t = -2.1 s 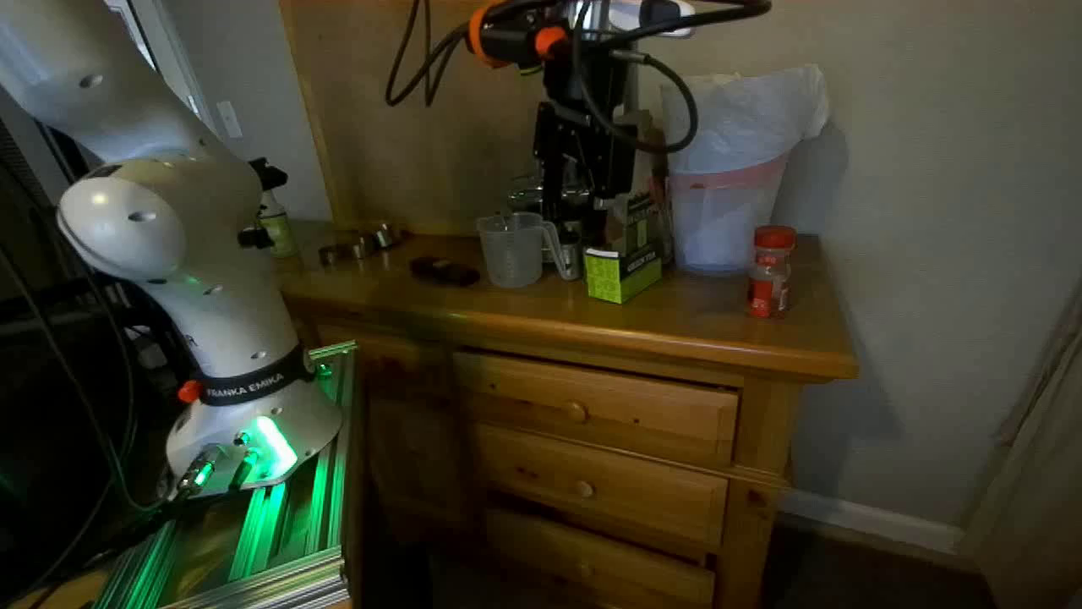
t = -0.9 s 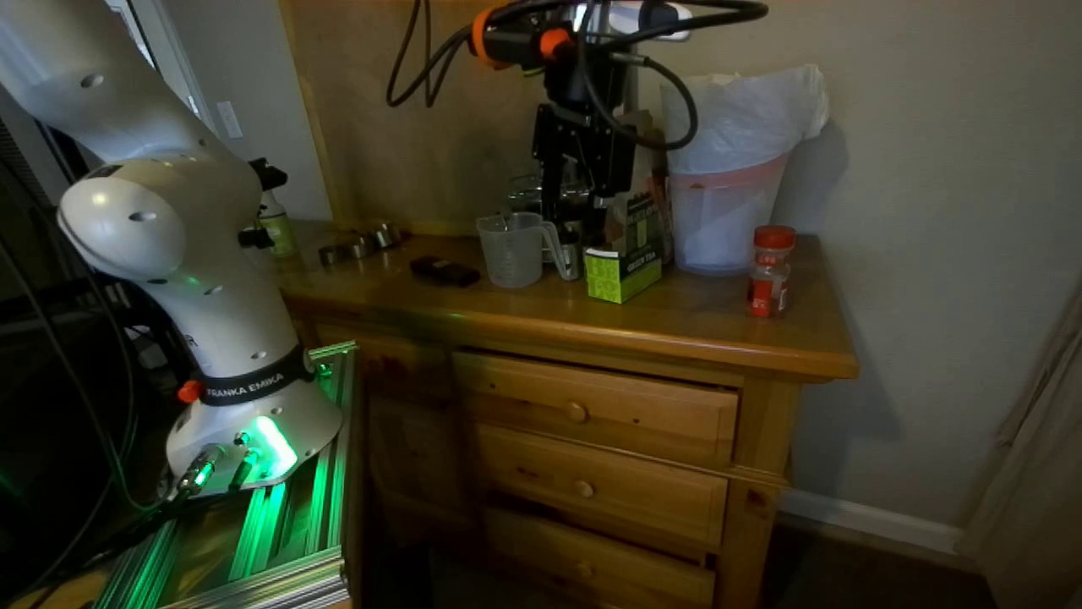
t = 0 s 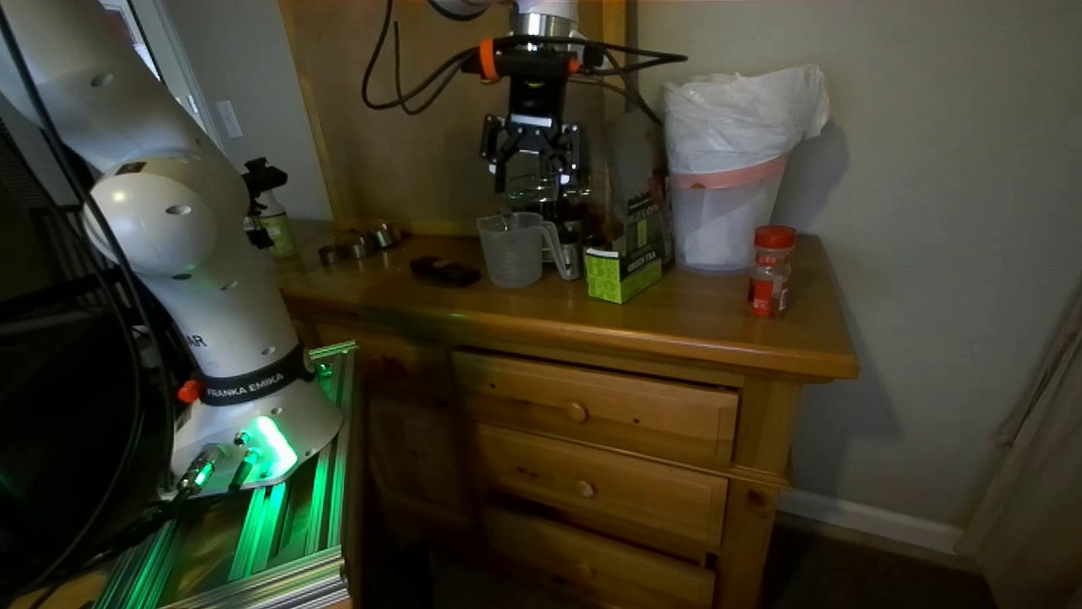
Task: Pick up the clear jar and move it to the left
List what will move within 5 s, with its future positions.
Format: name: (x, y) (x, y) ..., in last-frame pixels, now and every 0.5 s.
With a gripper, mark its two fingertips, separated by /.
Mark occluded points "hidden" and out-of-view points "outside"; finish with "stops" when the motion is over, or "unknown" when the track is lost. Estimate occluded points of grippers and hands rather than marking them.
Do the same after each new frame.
gripper: (558, 201)/(504, 193) (555, 204)/(497, 198) (568, 195)/(510, 194) (575, 175)/(525, 186) (569, 179)/(532, 197) (555, 185)/(527, 205) (556, 200)/(531, 219) (559, 207)/(540, 227) (559, 216)/(543, 234) (556, 225)/(545, 239) (549, 233)/(544, 241)

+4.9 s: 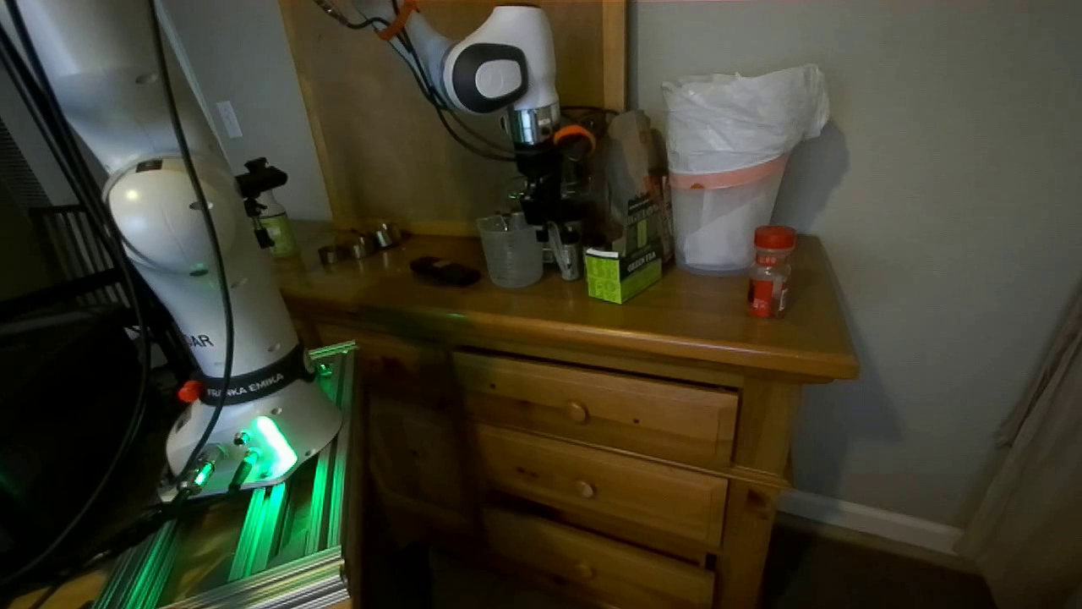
gripper: (553, 230)/(545, 241) (539, 238)/(536, 242) (534, 239)/(534, 239) (538, 241)/(538, 241) (538, 250)/(533, 253) (538, 238)/(520, 247) (537, 233)/(516, 243) (523, 241)/(495, 245) (540, 238)/(505, 243) stops

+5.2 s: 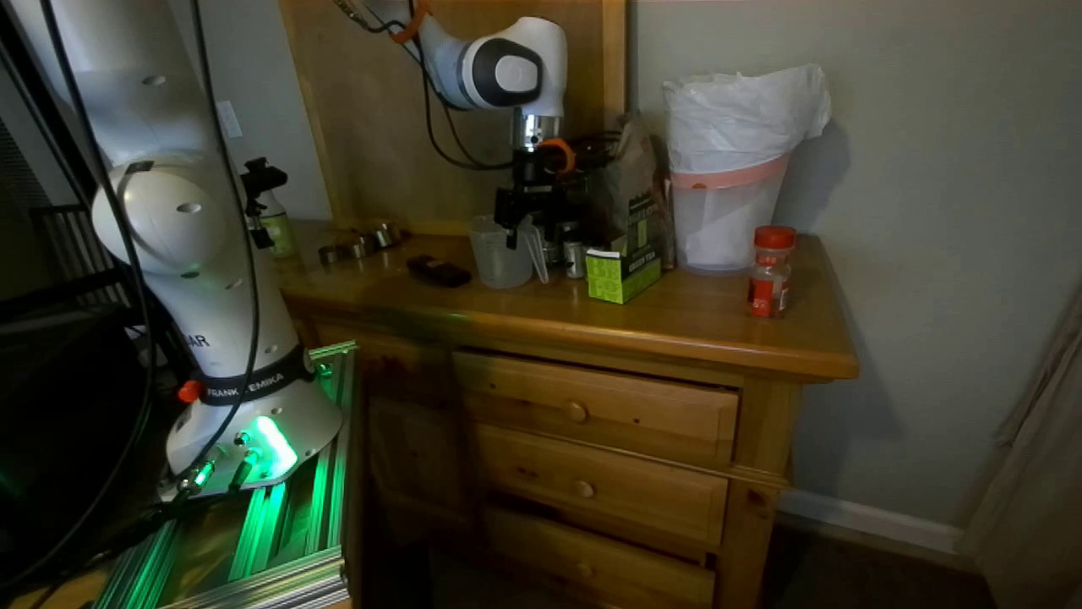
clear plastic measuring jar: (504, 250) (504, 250) (504, 250) (501, 250) (499, 249) (499, 247) (496, 247) (497, 245) (499, 242) (491, 228) (479, 218)
gripper: (549, 242)/(514, 249) (551, 234)/(518, 245) (537, 228)/(505, 240) (534, 231)/(508, 241) (531, 235)/(518, 241) (529, 235)/(517, 240) (525, 232)/(512, 237) (520, 223)/(506, 226) (519, 222)/(506, 225) (511, 211)/(498, 214) (502, 201)/(489, 204)

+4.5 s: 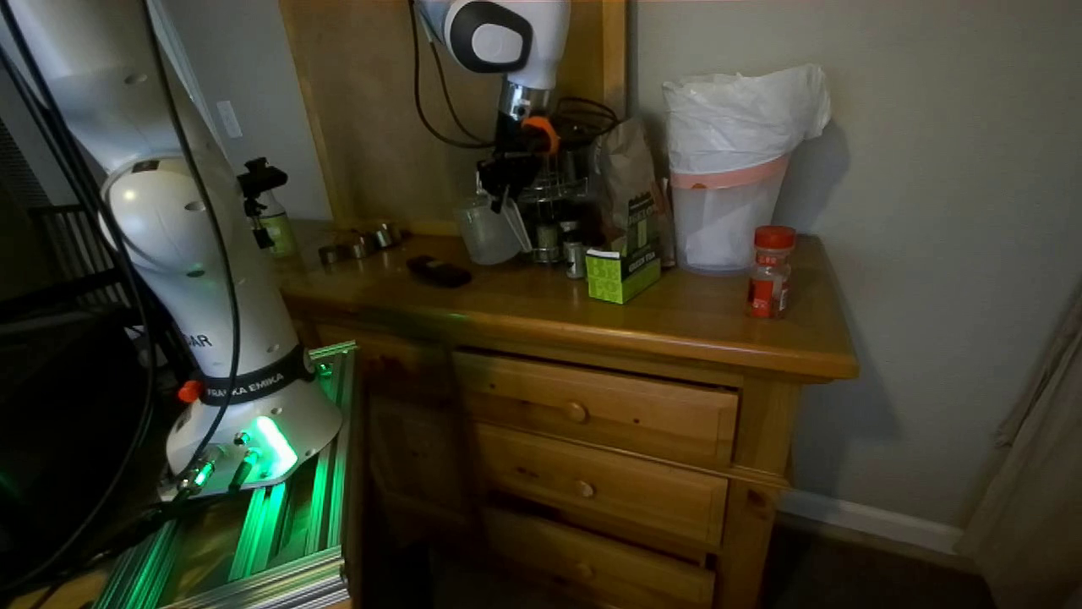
clear plastic measuring jar: (490, 227) (478, 218) (466, 208) (445, 205) (433, 205) (433, 206) (430, 205) (424, 203) (418, 200) (413, 203) (400, 211)
gripper: (511, 210)/(498, 213) (501, 201)/(488, 203) (482, 192)/(471, 196) (460, 190)/(450, 194) (451, 192)/(442, 195) (456, 194)/(447, 197) (447, 176)/(438, 179) (438, 173)/(429, 177) (434, 180)/(425, 185) (429, 185)/(420, 189) (414, 195)/(404, 198)

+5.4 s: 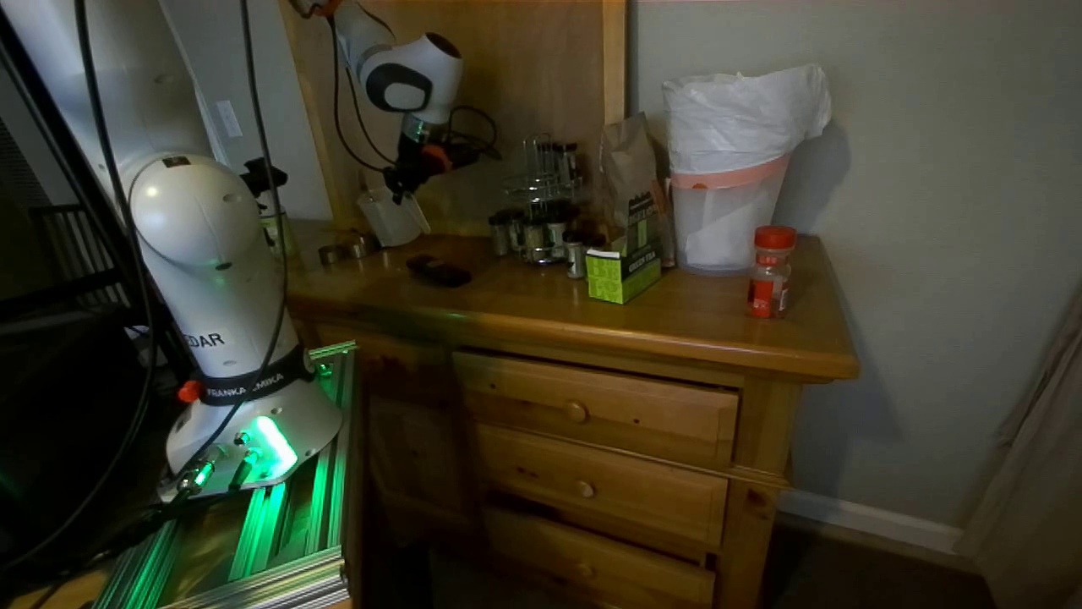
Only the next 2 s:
gripper: (408, 200)/(398, 204) (404, 211)/(393, 214) (407, 213)/(390, 217) (414, 201)/(384, 209) (406, 178)/(374, 190)

